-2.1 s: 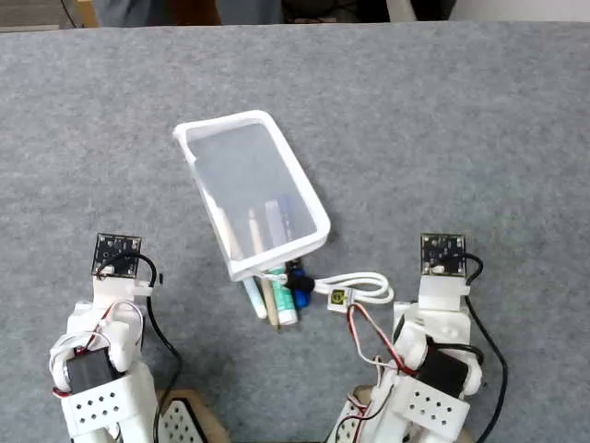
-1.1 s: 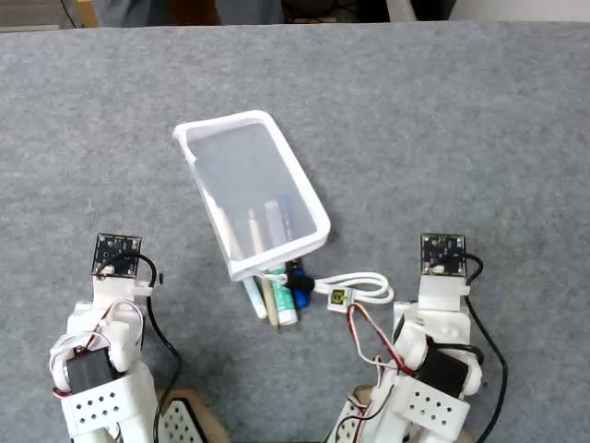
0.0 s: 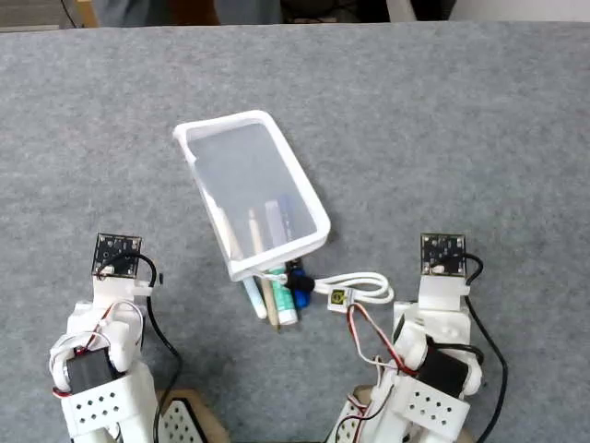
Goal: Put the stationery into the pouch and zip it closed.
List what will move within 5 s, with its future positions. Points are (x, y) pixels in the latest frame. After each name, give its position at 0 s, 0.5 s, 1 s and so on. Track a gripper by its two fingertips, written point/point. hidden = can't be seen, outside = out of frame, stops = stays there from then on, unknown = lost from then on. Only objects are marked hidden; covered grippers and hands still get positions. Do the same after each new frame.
translucent white zipper pouch: (252, 193) (252, 193) (252, 193) (252, 193) (252, 193) (252, 193) (252, 193) (252, 193) (252, 193) (251, 190) (248, 181)
left gripper: (132, 307)/(126, 309) (132, 307)/(126, 309) (132, 307)/(126, 309) (134, 303)/(126, 304) (136, 294)/(117, 296) (142, 285)/(109, 289) (131, 288)/(91, 295) (131, 287)/(89, 294) (130, 286)/(88, 293) stops
right gripper: (425, 311)/(431, 311) (425, 311)/(431, 311) (419, 309)/(426, 309) (419, 305)/(427, 304) (407, 291)/(423, 286) (387, 272)/(415, 262) (325, 279)/(356, 262) (302, 283)/(332, 265) (290, 284)/(314, 269) (292, 280)/(304, 271) (286, 258)/(294, 253)

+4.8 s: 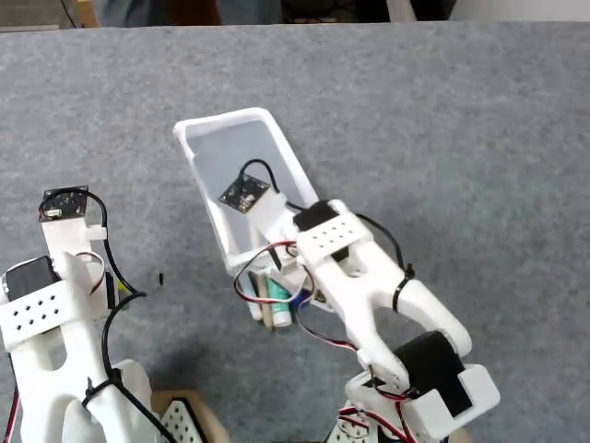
translucent white zipper pouch: (250, 188) (244, 169) (232, 166) (218, 179) (211, 178) (200, 181) (195, 184) (194, 186) (192, 187) (191, 181) (189, 180)
left gripper: (130, 286)/(88, 293) (126, 278)/(84, 285) (145, 237)/(72, 247) (129, 210)/(55, 235) (160, 222)/(85, 242) (164, 206)/(89, 237) (167, 200)/(92, 235) (168, 202)/(94, 236) (169, 204)/(95, 236) (172, 206)/(97, 234) (168, 207)/(100, 232)
right gripper: (292, 274)/(300, 269) (277, 233)/(285, 228) (243, 184)/(251, 178) (213, 196)/(219, 189) (206, 201)/(213, 195) (195, 198)/(201, 191) (189, 198)/(195, 192) (187, 201)/(193, 195) (188, 200)/(194, 194) (198, 186)/(205, 179) (198, 186)/(204, 179)

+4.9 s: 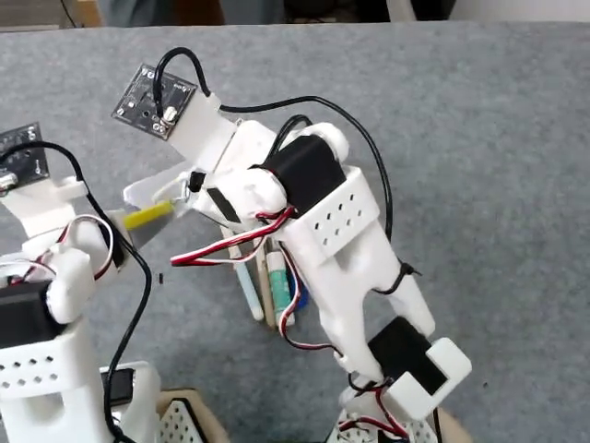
translucent white zipper pouch: (191, 181) (182, 175) (171, 178) (169, 178) (167, 178) (166, 177) (168, 190) (179, 199) (186, 206) (183, 205) (183, 203)
left gripper: (172, 206)/(99, 234) (148, 212)/(108, 226) (118, 216)/(112, 221) (118, 215)/(111, 220) (117, 214)/(111, 219) (117, 214)/(111, 219) (115, 216)/(109, 221) (124, 213)/(117, 217) (131, 211)/(124, 215) stops
right gripper: (198, 186)/(205, 179) (196, 188)/(203, 181) (194, 190)/(200, 183) (214, 174)/(221, 168) (235, 159)/(242, 152) (254, 149)/(261, 142) (243, 188)/(262, 162) (245, 232)/(269, 181) (241, 262)/(269, 192) (219, 237)/(245, 176) (221, 226)/(240, 183)

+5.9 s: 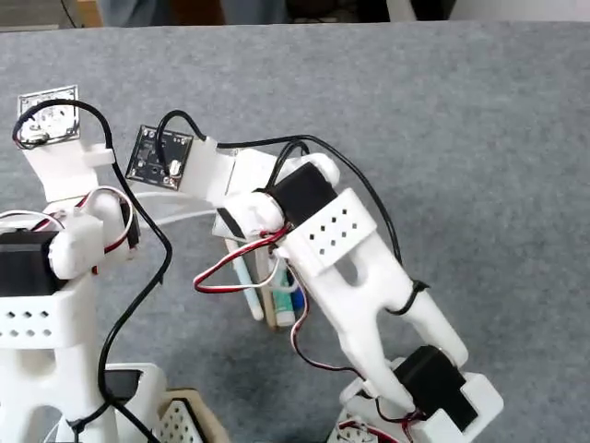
translucent white zipper pouch: (183, 199) (183, 196) (182, 196) (177, 199) (173, 199) (170, 199) (167, 200) (164, 201) (155, 204) (147, 206) (147, 205)
left gripper: (129, 209)/(123, 212) (138, 206)/(123, 209) (168, 206)/(119, 210) (148, 202)/(107, 212) (135, 204)/(111, 212) (122, 207)/(115, 211) (114, 207)/(108, 212) (107, 208)/(100, 212) (99, 213)/(92, 218) (92, 218)/(86, 222) (92, 218)/(86, 222)
right gripper: (224, 207)/(230, 196) (225, 205)/(230, 196) (225, 205)/(230, 196) (222, 206)/(228, 197) (219, 207)/(225, 198) (216, 209)/(221, 199) (223, 214)/(250, 164) (230, 219)/(279, 128) (264, 210)/(306, 159) (290, 203)/(325, 185) (282, 203)/(315, 189)

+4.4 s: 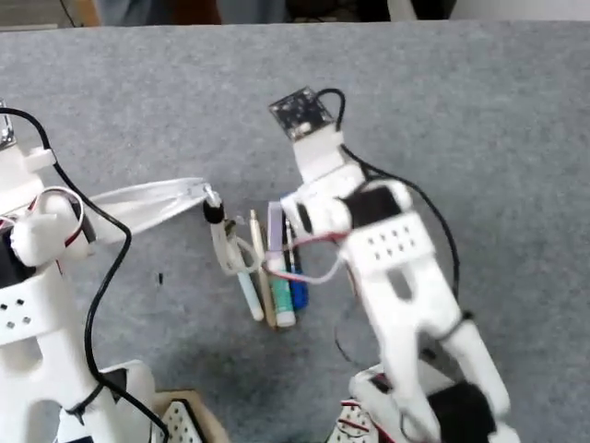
blue-capped marker: (293, 253) (293, 253) (293, 253) (294, 252) (295, 252) (298, 237) (301, 219) (304, 200) (261, 166) (195, 159) (159, 153)
right gripper: (291, 203)/(327, 184) (283, 203)/(317, 188) (275, 202)/(306, 193) (279, 202)/(301, 196) (285, 203)/(298, 200) (284, 188)/(295, 185) (282, 169)/(293, 165) (279, 150)/(290, 146) (225, 108)/(241, 98) (143, 102)/(164, 82) (95, 96)/(118, 71)

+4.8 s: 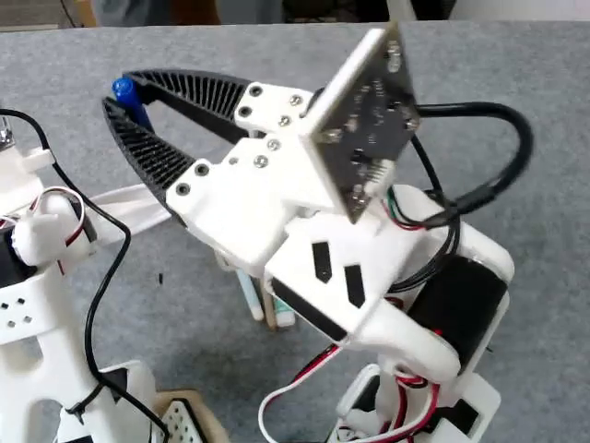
translucent white zipper pouch: (147, 205) (152, 206) (155, 206) (157, 205) (158, 203) (159, 199) (158, 194) (157, 186) (157, 186) (157, 186) (164, 187)
blue-capped marker: (169, 155) (144, 150) (131, 146) (138, 141) (144, 136) (146, 123) (151, 110) (143, 90) (252, 128) (313, 192) (321, 253)
left gripper: (92, 218)/(86, 222) (97, 217)/(91, 221) (101, 216)/(95, 221) (102, 216)/(96, 221) (104, 216)/(97, 221) (104, 214)/(97, 219) (101, 207)/(95, 212) (101, 199)/(95, 204) (101, 199)/(95, 204) (101, 199)/(95, 204) (109, 199)/(102, 204)
right gripper: (105, 100)/(128, 74) (80, 91)/(102, 67) (71, 82)/(92, 61) (84, 73)/(105, 56) (97, 65)/(118, 50) (96, 50)/(118, 35) (97, 35)/(119, 21) (90, 17)/(113, 2) (208, 55)/(230, 43) (280, 129)/(295, 123) (297, 206)/(309, 200)

